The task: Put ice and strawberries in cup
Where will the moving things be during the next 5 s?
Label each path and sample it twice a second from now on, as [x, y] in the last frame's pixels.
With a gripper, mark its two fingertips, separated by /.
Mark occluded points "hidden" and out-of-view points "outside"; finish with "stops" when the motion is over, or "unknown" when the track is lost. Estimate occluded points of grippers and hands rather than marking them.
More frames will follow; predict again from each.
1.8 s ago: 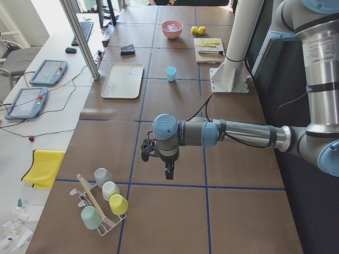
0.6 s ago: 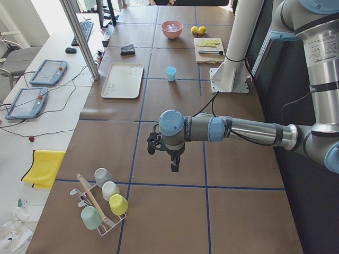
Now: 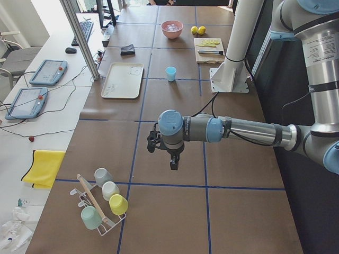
robot's right gripper: [174, 2]/outside [174, 4]/[171, 1] [173, 13]/[171, 9] [175, 22]/[172, 18] [176, 25]/[173, 21] [175, 25]/[173, 21] [175, 25]/[173, 22] [174, 24]/[174, 23] [175, 19]/[175, 18] [173, 18]/[172, 17] [169, 29]/[169, 28]

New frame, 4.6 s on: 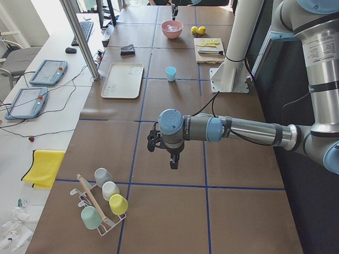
clear ice cube: [174, 20] [174, 35] [173, 49] [173, 63] hidden hidden hidden hidden hidden hidden hidden
robot's right gripper: [172, 19]/[172, 18] [169, 31]/[169, 30] [170, 52]/[171, 51] [172, 64]/[172, 63] [171, 65]/[172, 64] [167, 56]/[169, 53] [164, 34]/[166, 31] [168, 24]/[169, 20] [171, 24]/[173, 19] [170, 25]/[174, 21] [170, 27]/[173, 22]

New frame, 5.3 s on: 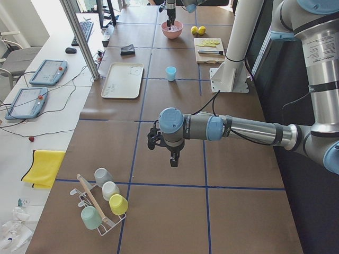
clear ice cube: [171, 29] [171, 28] [171, 27] [172, 26] [172, 32] [171, 40] [171, 54] hidden hidden hidden hidden
robot's right gripper: [170, 28]/[173, 23] [170, 28]/[173, 24] [171, 27]/[172, 25] [171, 24]/[172, 23] [168, 25]/[169, 23] [172, 44]/[173, 43] [169, 59]/[170, 58] [169, 68]/[170, 66] [167, 66]/[172, 61] [162, 40]/[166, 36] [165, 26]/[165, 21]

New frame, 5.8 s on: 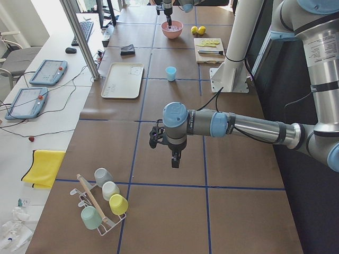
clear ice cube: [170, 29] [170, 29] [170, 28] [170, 28] [170, 37] [170, 48] [170, 53] hidden hidden hidden hidden
robot's left gripper: [177, 165]/[180, 147] [177, 165]/[180, 147] [177, 164]/[180, 146] [177, 164]/[180, 146] [177, 164]/[180, 146] [177, 164]/[180, 146] [177, 164]/[180, 146] [177, 164]/[180, 146] [177, 164]/[180, 146] [176, 161]/[178, 144] [174, 150]/[176, 136]
robot's right gripper: [170, 26]/[168, 20] [170, 27]/[169, 21] [170, 27]/[169, 23] [170, 26]/[169, 24] [166, 21]/[166, 20] [168, 38]/[169, 37] [170, 61]/[171, 59] [171, 68]/[172, 66] [166, 63]/[170, 59] [164, 34]/[167, 30] [170, 18]/[170, 14]

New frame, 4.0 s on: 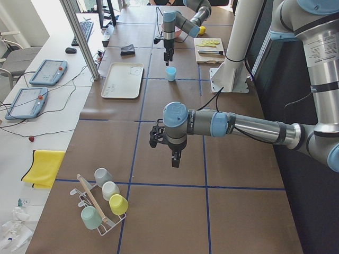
robot's left gripper: [177, 164]/[180, 146] [176, 161]/[178, 144] [174, 150]/[176, 136] [168, 147]/[172, 135] [164, 150]/[169, 138] [169, 149]/[172, 138] [170, 150]/[174, 139] [173, 144]/[175, 140] [170, 109]/[171, 105] [173, 76]/[173, 72] [172, 69]/[172, 65]
robot's right gripper: [166, 62]/[170, 58] [164, 33]/[167, 30] [171, 18]/[170, 14] stops

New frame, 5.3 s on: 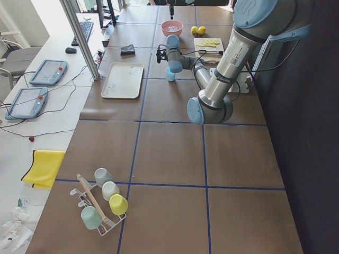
robot's left gripper: [172, 69]/[172, 65] [172, 69]/[172, 61] [167, 78]/[167, 66] [164, 103]/[169, 92] [159, 147]/[168, 134] [164, 188]/[171, 170] [168, 186]/[172, 167] [169, 180]/[174, 161] [170, 180]/[174, 161] [169, 179]/[172, 160] [165, 178]/[169, 159]
robot's right gripper: [171, 17]/[171, 12] [171, 17]/[170, 12] [170, 12]/[169, 8] [168, 6]/[167, 1] [168, 4]/outside [168, 4]/outside [169, 3]/outside [169, 3]/outside [170, 3]/outside [169, 3]/outside [169, 0]/outside

